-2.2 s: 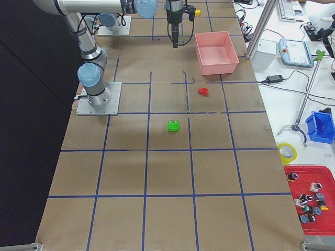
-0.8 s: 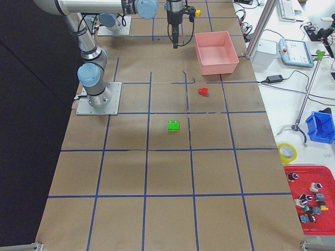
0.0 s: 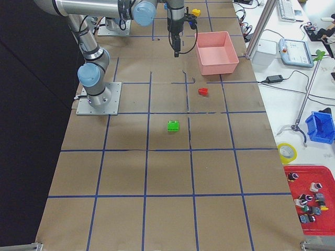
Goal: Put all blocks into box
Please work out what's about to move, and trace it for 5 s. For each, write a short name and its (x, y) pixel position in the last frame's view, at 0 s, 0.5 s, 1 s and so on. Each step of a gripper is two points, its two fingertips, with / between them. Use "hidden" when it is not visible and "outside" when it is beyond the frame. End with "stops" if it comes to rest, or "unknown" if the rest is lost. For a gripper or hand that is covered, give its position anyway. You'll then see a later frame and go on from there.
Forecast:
blue block: (170, 7) (170, 7) (170, 7) (170, 7) (170, 7) (170, 7) (170, 7) (171, 5) (174, 0) hidden hidden
robot's left gripper: outside outside outside outside/(172, 0) (175, 2)/(171, 7) (175, 5)/(170, 10) (174, 7)/(171, 10) (174, 7)/(172, 9) outside outside outside
robot's right gripper: (174, 46)/(176, 56) (177, 64)/(179, 77) (177, 81)/(181, 95) (176, 96)/(180, 110) (174, 103)/(178, 116) (173, 112)/(174, 124) (173, 117)/(174, 130) (173, 119)/(174, 131) (172, 119)/(173, 132) (172, 120)/(173, 132) (172, 123)/(173, 132)

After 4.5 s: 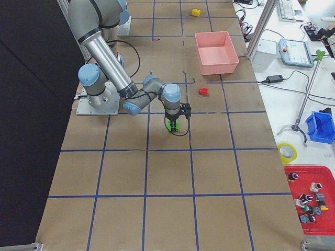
green block: (173, 126) (174, 126) (178, 121) (183, 113) (184, 90) (184, 73) (184, 60) (187, 48) (197, 41) (207, 43) (209, 51)
blue block: hidden hidden hidden (220, 9) (217, 31) (217, 43) (219, 50) (221, 55) stops
robot's left gripper: outside outside outside (221, 19)/(222, 21) (219, 35)/(219, 37) (219, 38)/(221, 42) (221, 18)/(225, 24) outside/(220, 1) outside outside outside
robot's right gripper: (172, 121)/(173, 132) (172, 123)/(173, 132) (177, 118)/(178, 127) (181, 102)/(183, 110) (183, 86)/(184, 94) (180, 71)/(181, 78) (182, 57)/(182, 65) (185, 45)/(184, 53) (196, 37)/(195, 44) (207, 39)/(207, 46) (215, 37)/(215, 45)

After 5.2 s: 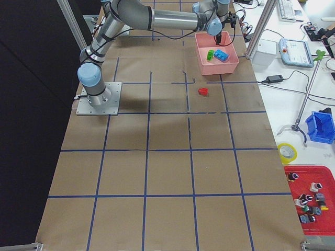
red block: (203, 92) (203, 92) (203, 92) (203, 92) (203, 92) (203, 92) (203, 92) (203, 92) (204, 88) (209, 74) (213, 60)
robot's left gripper: outside (204, 3)/(199, 8) (202, 8)/(197, 13) (198, 11)/(194, 15) (199, 10)/(195, 14) (200, 11)/(196, 15) (200, 12)/(197, 14) (205, 4)/(202, 7) outside outside/(221, 0) (226, 17)/(228, 20)
robot's right gripper: (217, 34)/(218, 45) (219, 40)/(220, 50) (221, 50)/(223, 59) (215, 60)/(216, 69) (205, 76)/(205, 85) (203, 85)/(202, 94) (205, 86)/(205, 96) (204, 87)/(204, 96) (203, 90)/(203, 95) (206, 86)/(206, 90) (216, 66)/(216, 70)

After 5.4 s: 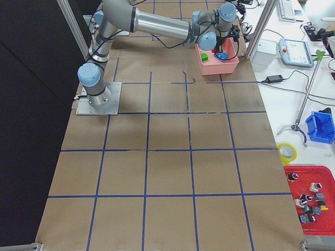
red block: (216, 50) (214, 55) (213, 60) stops
robot's left gripper: (225, 32)/(228, 36) (224, 30)/(227, 36) (222, 10)/(226, 15) outside outside outside stops
robot's right gripper: (216, 50)/(217, 55) (215, 40)/(216, 47) (214, 35)/(215, 48) (213, 43)/(214, 55) (200, 38)/(202, 50) (179, 25)/(183, 35) (172, 32)/(176, 42) (172, 34)/(175, 43) (172, 34)/(175, 43) stops

